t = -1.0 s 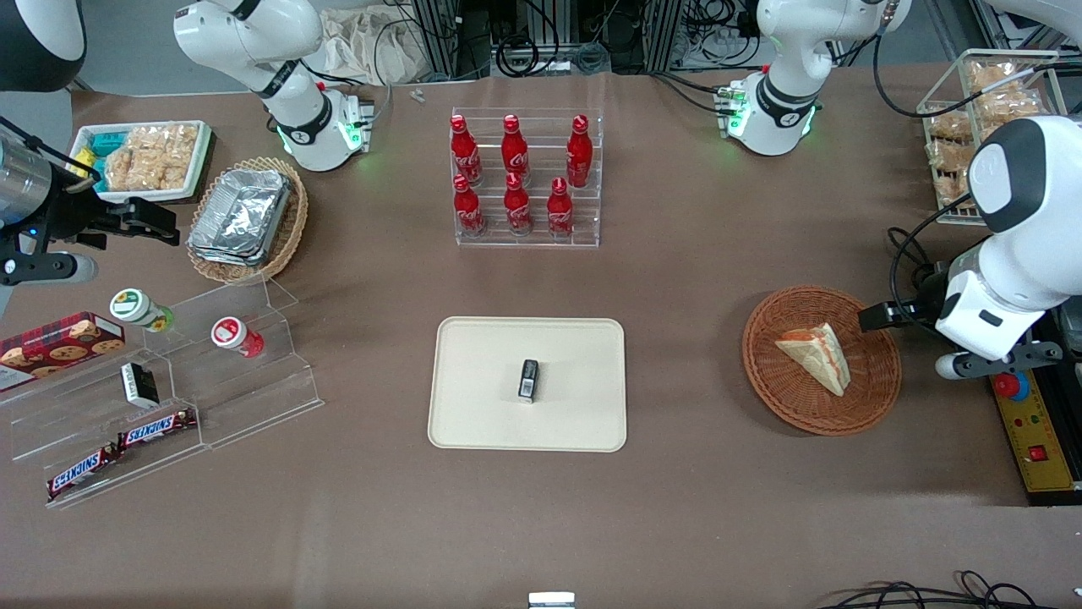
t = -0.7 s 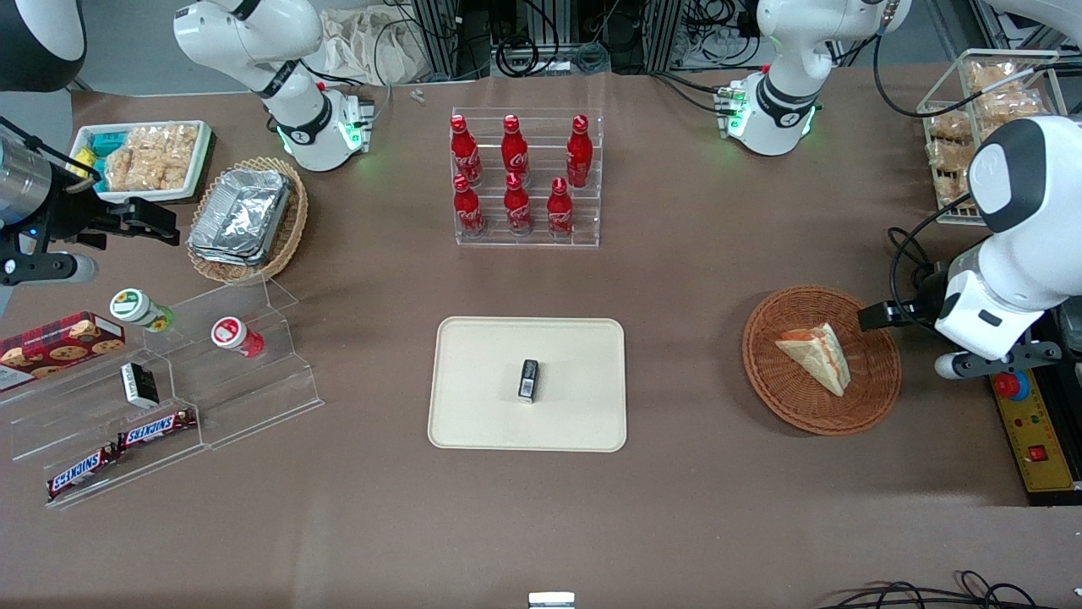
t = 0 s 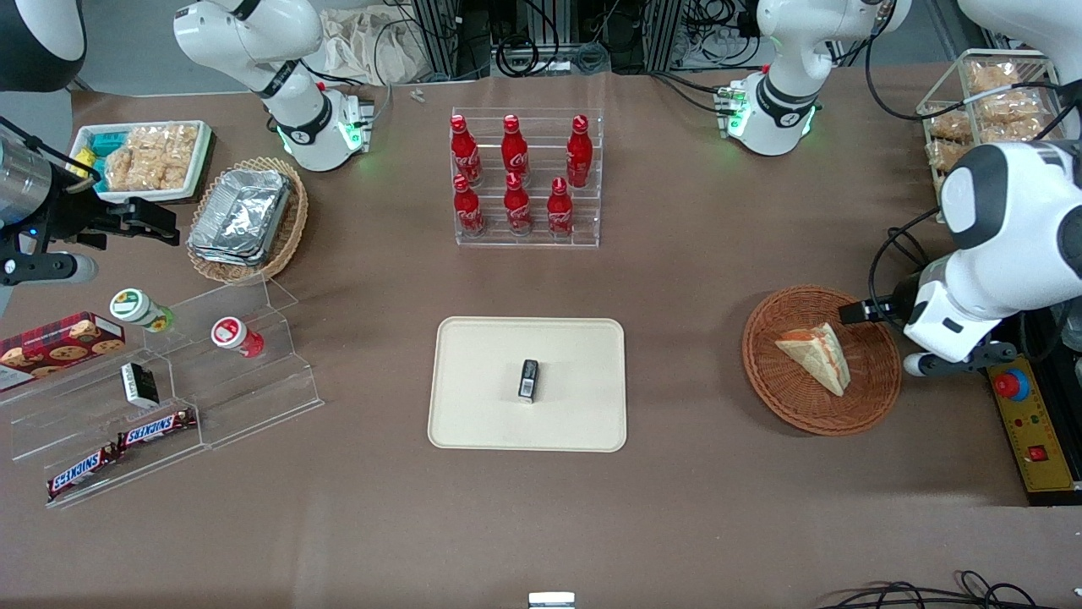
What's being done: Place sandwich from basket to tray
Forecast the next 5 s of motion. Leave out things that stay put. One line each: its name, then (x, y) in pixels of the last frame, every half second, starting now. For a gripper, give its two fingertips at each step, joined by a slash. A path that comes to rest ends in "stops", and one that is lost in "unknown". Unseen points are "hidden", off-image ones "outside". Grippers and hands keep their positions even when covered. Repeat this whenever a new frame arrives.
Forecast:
triangular sandwich: (818, 355) (818, 355) (818, 355) (818, 355) (819, 350) (819, 337) (782, 333) (693, 341) (605, 352) (592, 372) (593, 377)
gripper: (845, 328)/(898, 318) (833, 349)/(875, 329) (819, 367)/(851, 338) (813, 366)/(841, 336) (815, 359)/(829, 344) (824, 337)/(831, 331) (782, 322)/(789, 317) (689, 309)/(698, 308) (602, 333)/(610, 334) (592, 361)/(600, 362) (591, 370)/(599, 370)

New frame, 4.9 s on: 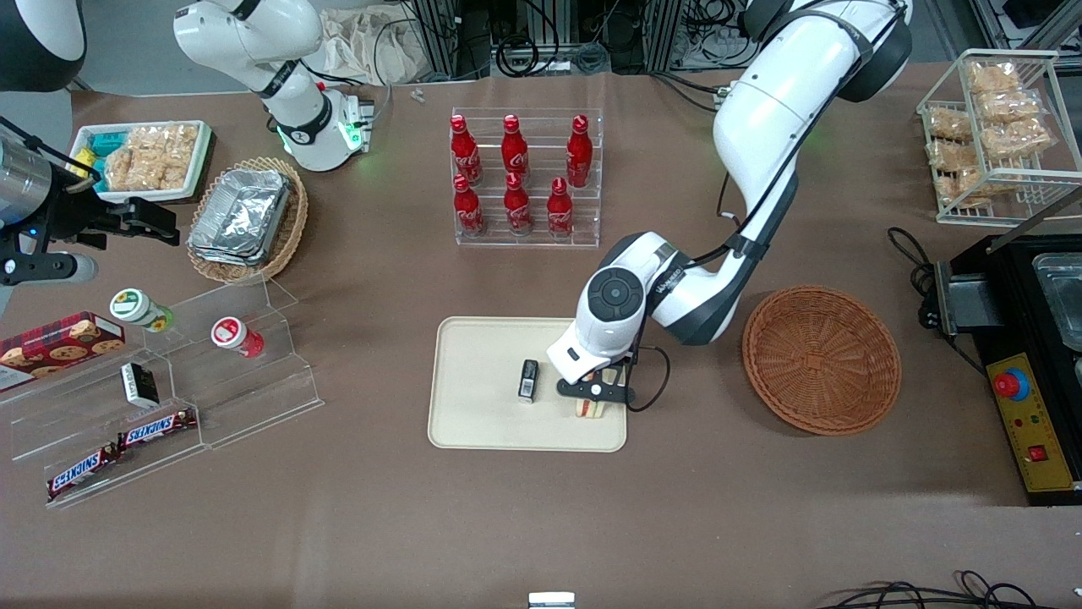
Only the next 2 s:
gripper: (591, 369)/(598, 370) (586, 369)/(606, 370) (600, 356)/(649, 354) (667, 323)/(723, 325) (764, 298)/(828, 302)

